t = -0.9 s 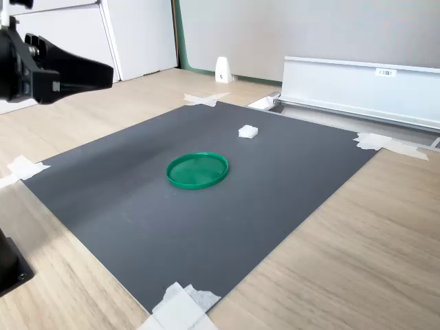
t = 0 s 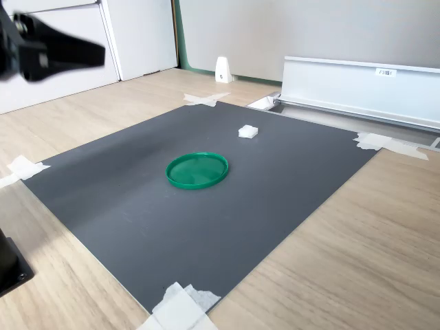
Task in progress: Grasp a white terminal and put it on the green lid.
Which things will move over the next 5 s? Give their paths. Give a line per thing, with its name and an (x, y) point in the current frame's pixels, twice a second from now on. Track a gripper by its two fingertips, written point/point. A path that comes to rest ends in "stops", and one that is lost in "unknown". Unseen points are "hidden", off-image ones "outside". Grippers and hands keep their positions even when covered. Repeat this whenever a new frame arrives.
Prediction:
gripper: (99, 61)/(99, 61) outside (213, 5)/(213, 5) (220, 41)/(242, 37) (215, 19)/(258, 20) (226, 61)/(266, 65) (227, 87)/(264, 93) (227, 116)/(262, 124) (232, 123)/(266, 131) (234, 123)/(265, 130) (234, 127)/(265, 134)

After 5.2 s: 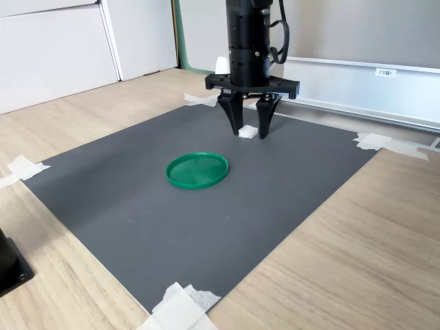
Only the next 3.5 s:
white terminal block: (248, 131) (252, 111) (204, 111) (188, 126) (195, 152) (202, 161) stops
gripper: (237, 127)/(263, 133) (244, 109)/(261, 110) (199, 78)/(219, 76) (169, 138)/(190, 135) (184, 152)/(204, 149) (183, 154)/(213, 150) (183, 38)/(225, 21) outside

